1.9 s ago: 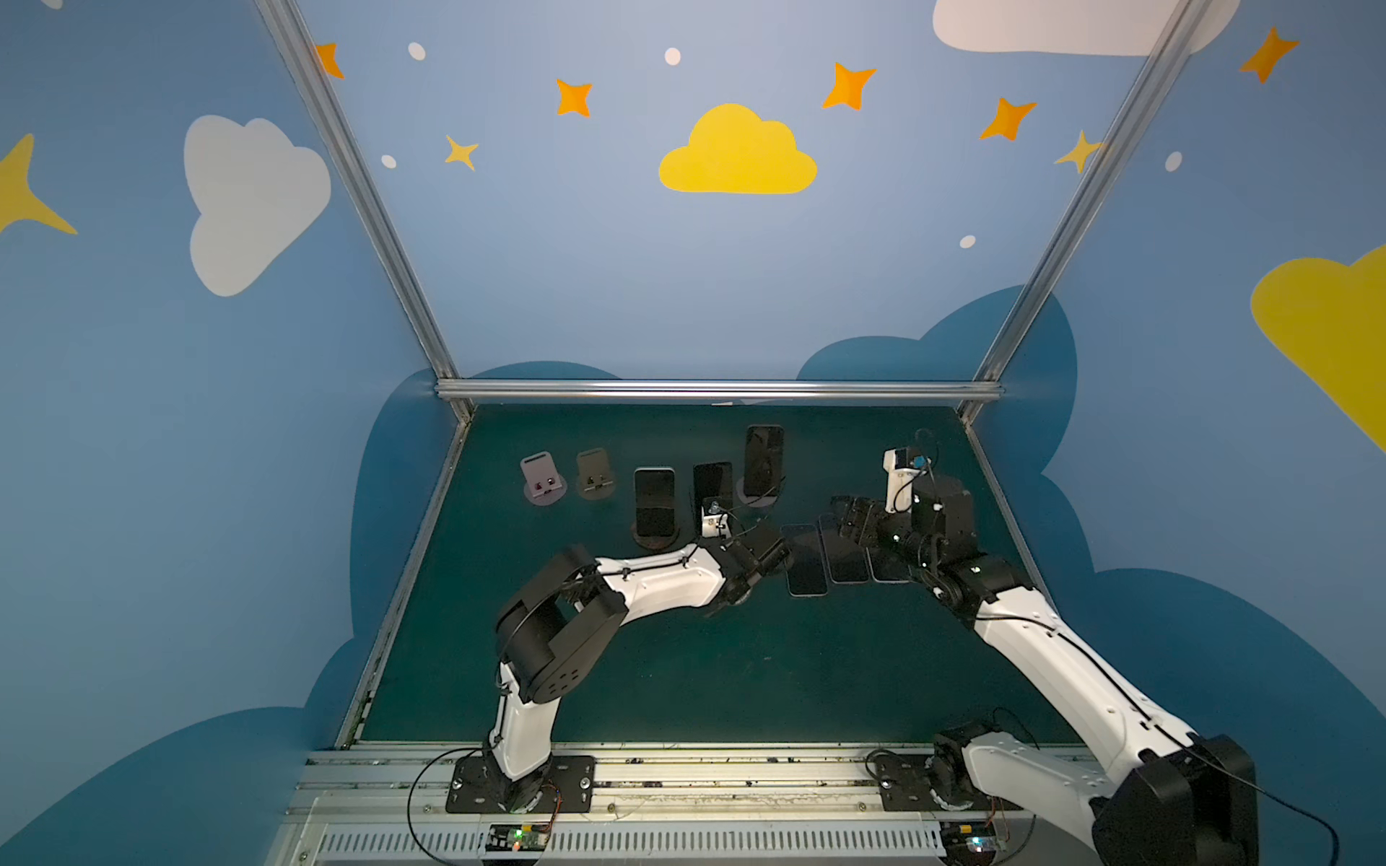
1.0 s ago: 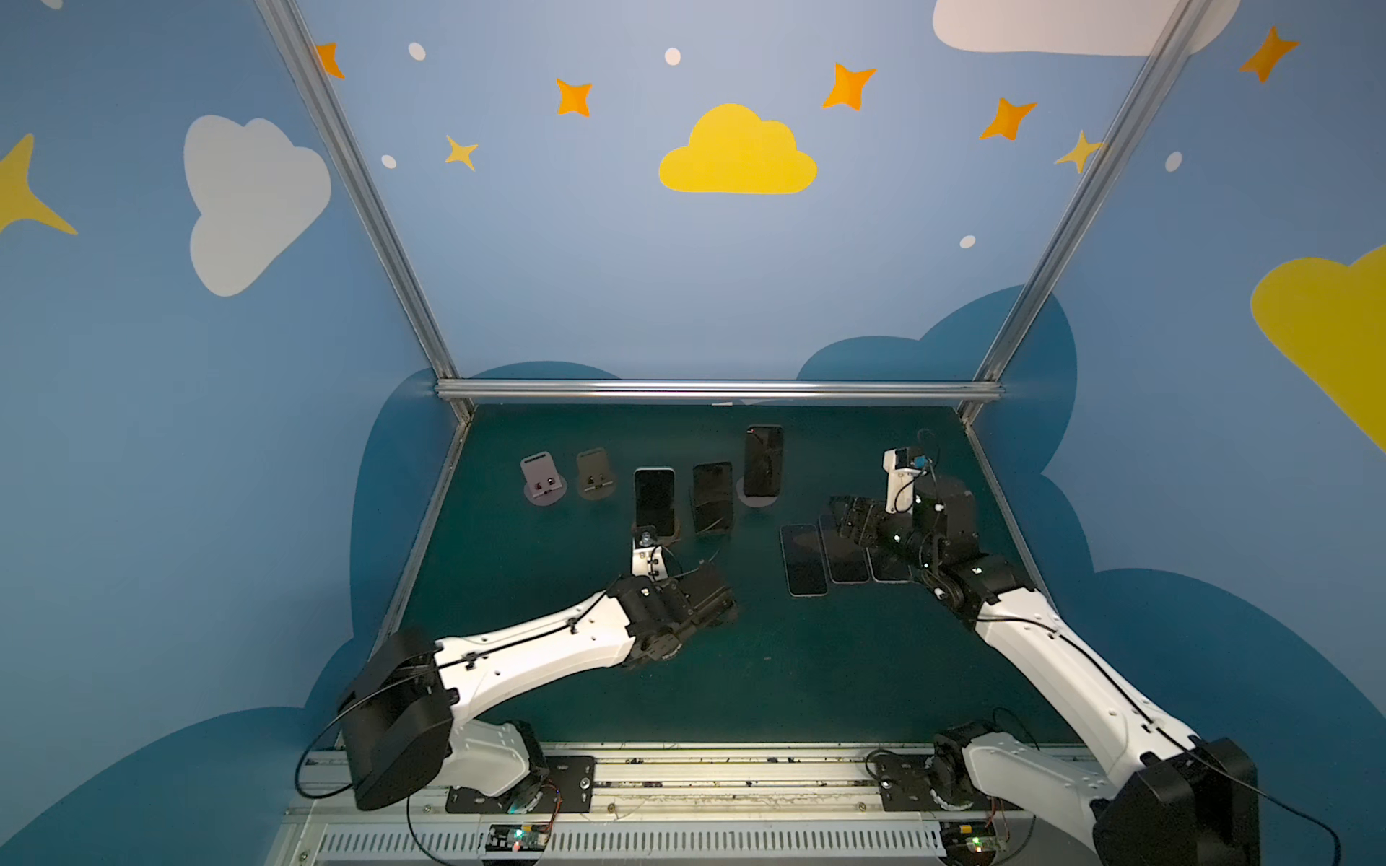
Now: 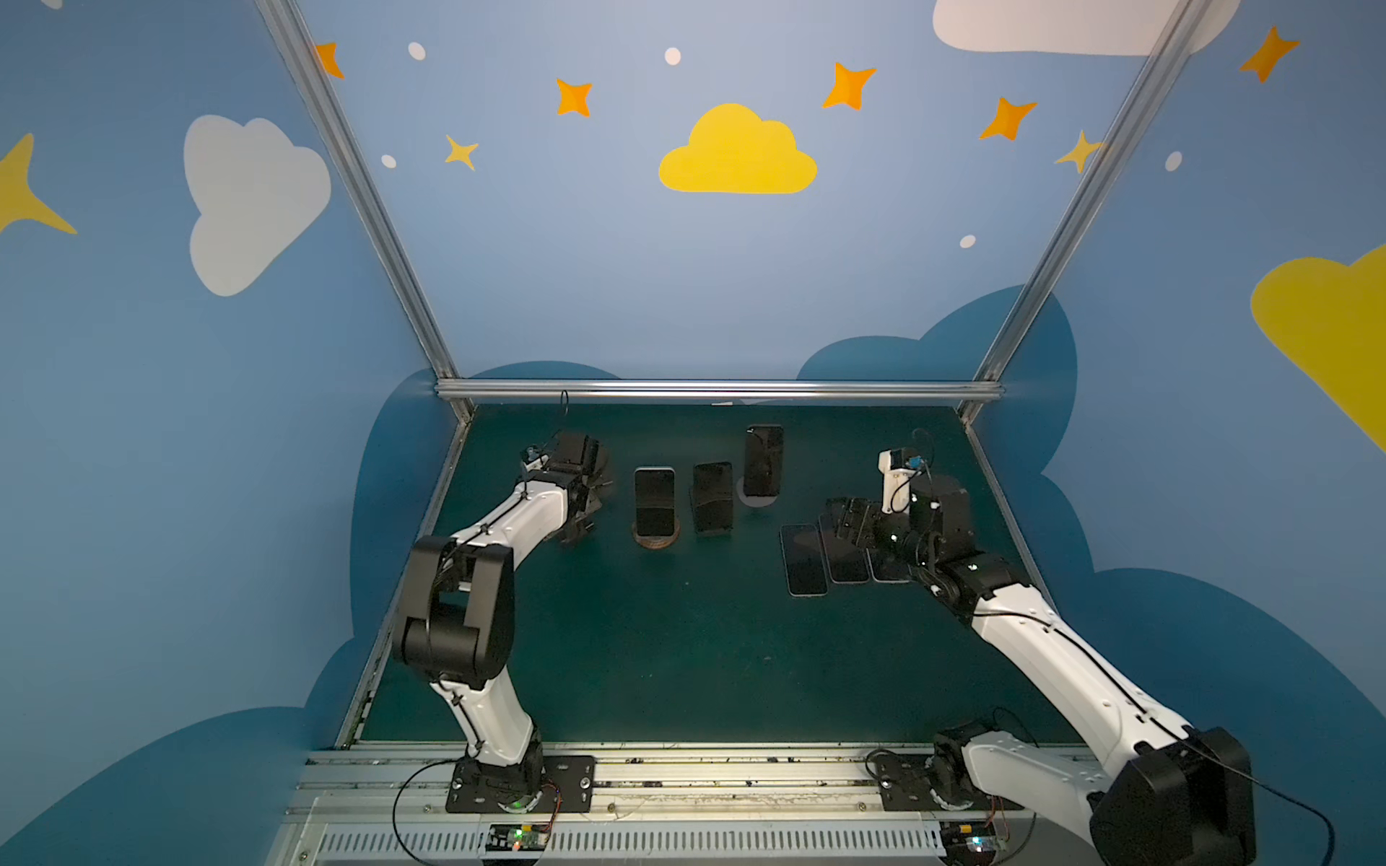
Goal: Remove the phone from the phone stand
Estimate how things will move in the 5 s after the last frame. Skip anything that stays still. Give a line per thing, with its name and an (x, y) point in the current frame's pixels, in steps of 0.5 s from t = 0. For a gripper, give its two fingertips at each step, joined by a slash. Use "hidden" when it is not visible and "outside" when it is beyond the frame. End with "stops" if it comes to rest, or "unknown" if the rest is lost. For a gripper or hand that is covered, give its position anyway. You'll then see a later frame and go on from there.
left gripper: (561, 522)/(598, 520) (570, 511)/(606, 509) (583, 511)/(619, 511) (580, 513)/(619, 515) (578, 499)/(617, 502) (578, 475)/(611, 480) (584, 450)/(611, 464) (590, 425)/(611, 447) stops
right gripper: (829, 528)/(829, 500) (825, 530)/(827, 502) (825, 530)/(827, 502) (827, 530)/(829, 502) (831, 530)/(833, 502) (825, 517)/(830, 493) (802, 484)/(816, 470) (780, 450)/(802, 446) (753, 440)/(784, 440) (745, 436)/(780, 436) (742, 437)/(778, 437)

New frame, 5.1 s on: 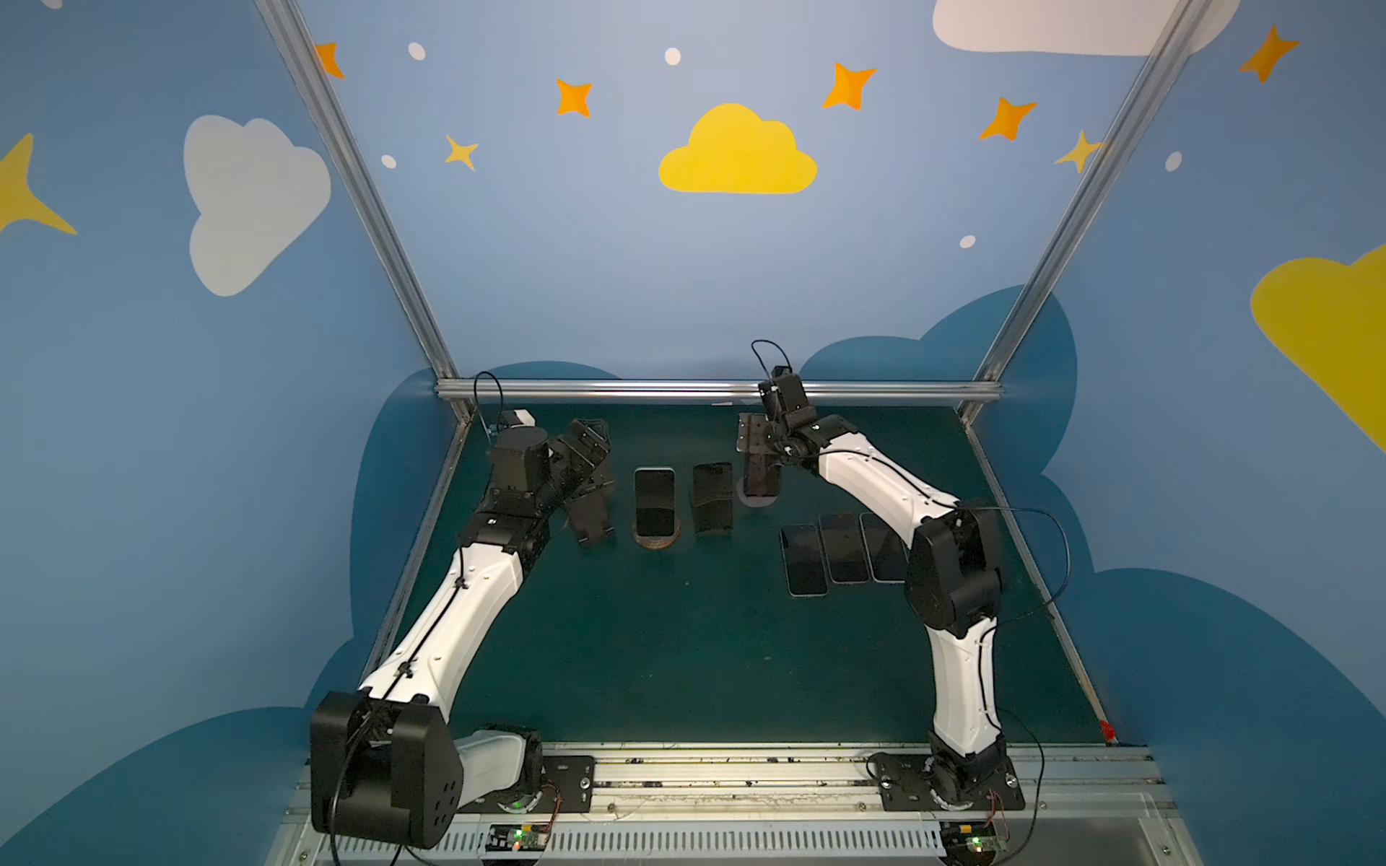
black phone: (762, 461) (762, 461) (762, 461) (762, 461) (760, 461) (764, 459) (776, 457) (789, 475) (794, 510) (806, 556) (825, 605)
right gripper: (741, 437)/(777, 437) (738, 439)/(780, 439) (741, 444)/(780, 444) (741, 450)/(780, 450) (743, 455)/(780, 455) (747, 451)/(784, 451) (757, 448)/(794, 448) (768, 466)/(806, 466) (772, 500)/(813, 500) (782, 541)/(825, 541) (800, 586)/(846, 586)

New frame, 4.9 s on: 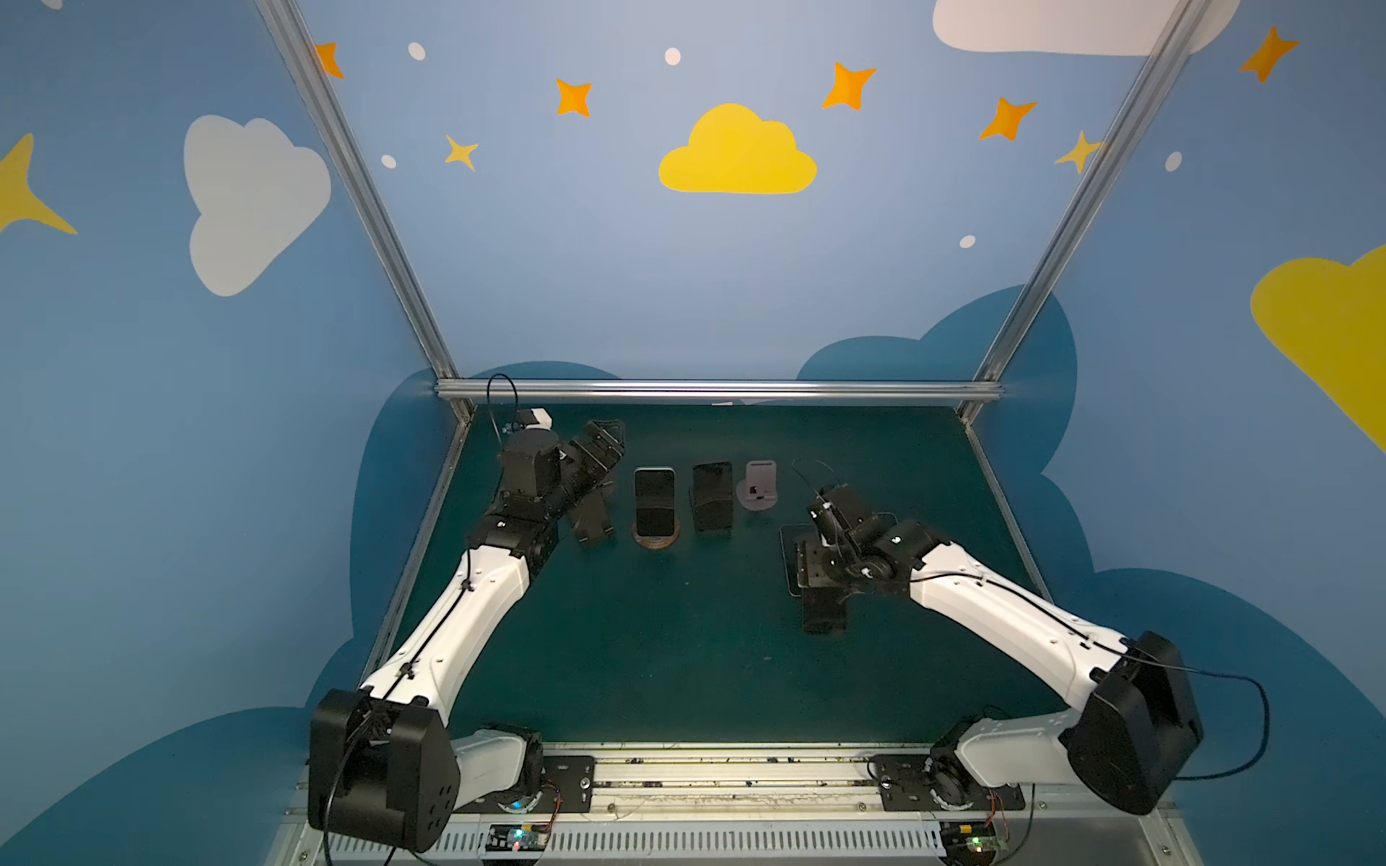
black phone: (823, 591) (830, 638) (830, 654) (823, 659) stops
left gripper: (606, 422)/(624, 446) (616, 425)/(631, 449) (622, 427)/(638, 451) (628, 429)/(644, 455) stops
right gripper: (797, 572)/(842, 572) (806, 619)/(854, 619) (807, 635)/(854, 635) (799, 639)/(846, 639) (794, 644)/(844, 644) (791, 644)/(842, 644) (789, 643)/(841, 643) (786, 641)/(840, 641) (784, 641)/(846, 641) (782, 643)/(855, 641) (783, 633)/(854, 630)

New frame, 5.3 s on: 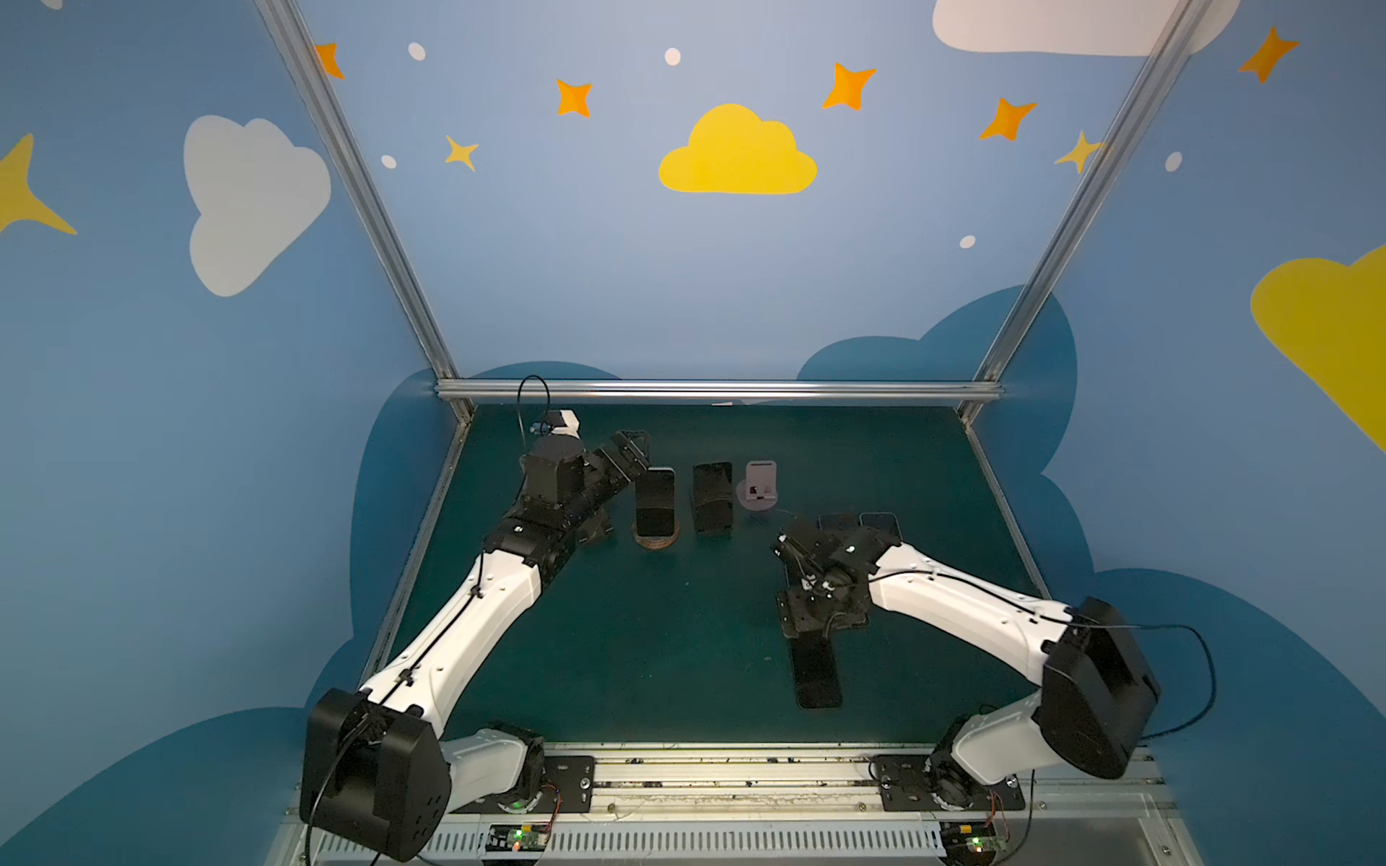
left gripper: (635, 433)/(652, 459) (603, 429)/(622, 456) (569, 429)/(592, 455) (544, 434)/(575, 458) (546, 435)/(575, 459) (546, 434)/(573, 457) stops
right gripper: (784, 626)/(855, 621) (761, 571)/(815, 569) (732, 528)/(774, 529) (701, 509)/(740, 511) (684, 494)/(726, 495) (680, 477)/(725, 477) (694, 462)/(734, 462) (692, 466)/(734, 466) (684, 475)/(734, 476) stops

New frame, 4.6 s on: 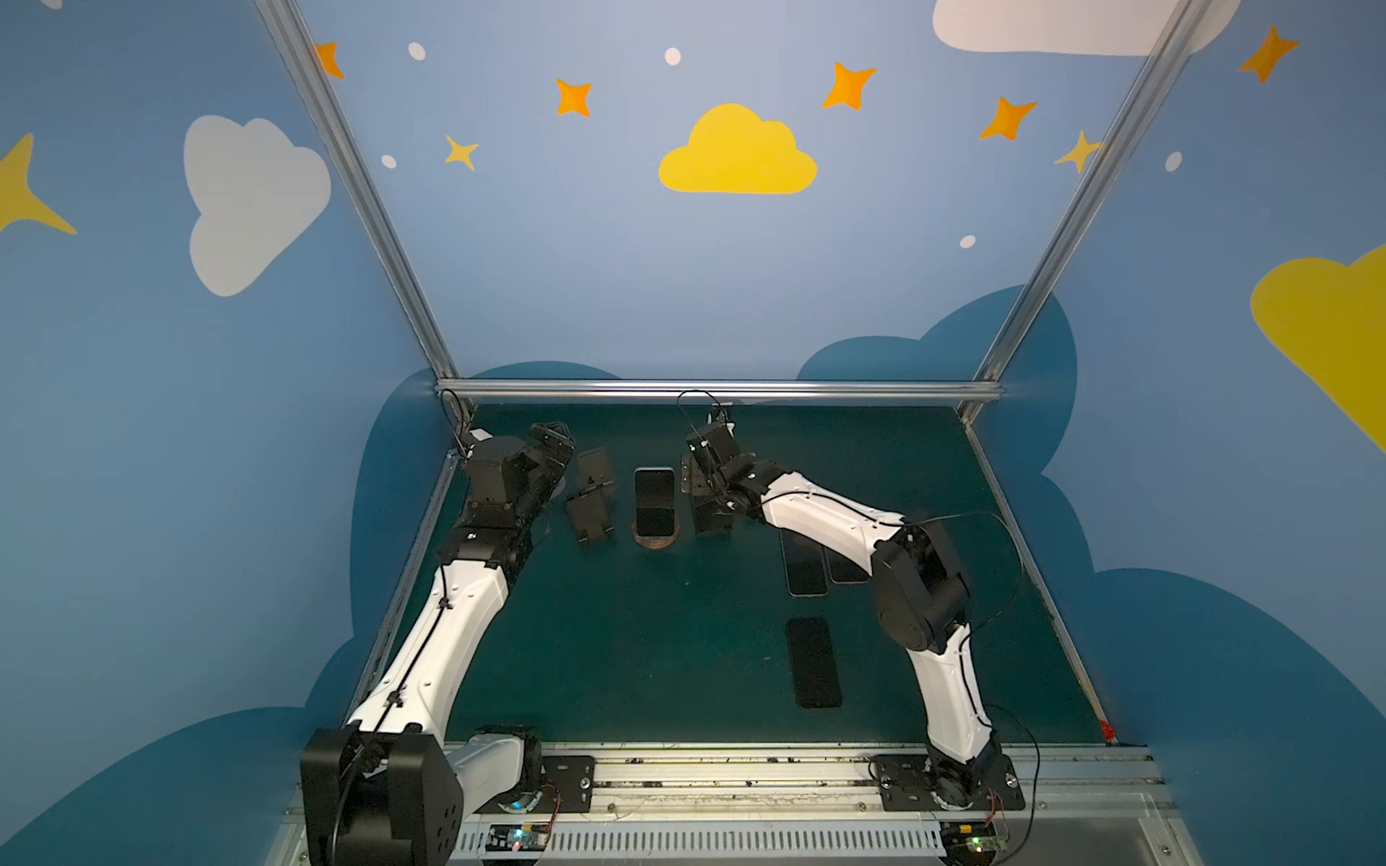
black phone: (713, 496) (713, 496) (713, 494) (714, 485) (732, 489) (810, 531) (888, 593) (890, 619) (879, 626) (879, 643) (871, 650)
left gripper: (552, 427)/(574, 448) (552, 427)/(572, 448) (553, 424)/(572, 446) (558, 423)/(575, 444) (570, 421)/(586, 442) (615, 430)/(632, 454) (686, 448)/(697, 474) (691, 452)/(702, 478) (702, 459)/(713, 489) stops
right gripper: (684, 481)/(734, 483) (689, 485)/(734, 485) (691, 485)/(732, 485) (694, 476)/(734, 476) (713, 480)/(752, 480) (789, 523)/(831, 523) (866, 582)/(912, 582) (866, 606)/(914, 606) (858, 608)/(905, 608) (853, 619)/(905, 619) (846, 619)/(898, 621)

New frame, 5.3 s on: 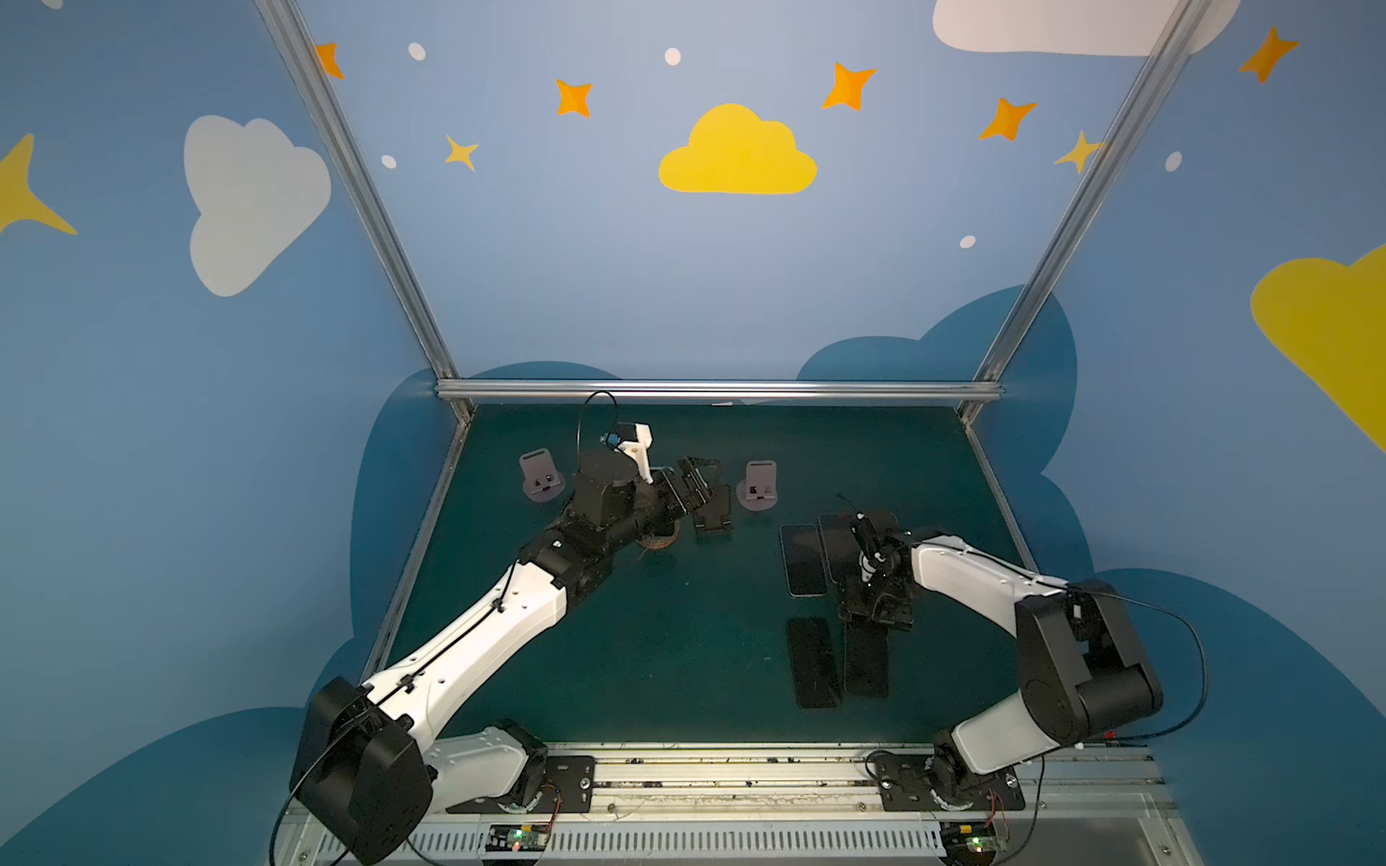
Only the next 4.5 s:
left gripper: (700, 461)/(710, 496) (700, 461)/(710, 496) (700, 461)/(710, 496) (700, 461)/(710, 496) (700, 461)/(710, 496) (702, 463)/(712, 498) (702, 465)/(713, 500) (675, 454)/(690, 488) (607, 426)/(628, 457) (583, 429)/(606, 468)
right gripper: (842, 619)/(894, 621) (840, 615)/(892, 619) (837, 612)/(892, 616) (833, 611)/(894, 615) (827, 611)/(896, 615) (823, 612)/(895, 615) (826, 598)/(900, 603) (810, 562)/(874, 568) (746, 548)/(791, 551) (668, 542)/(709, 546)

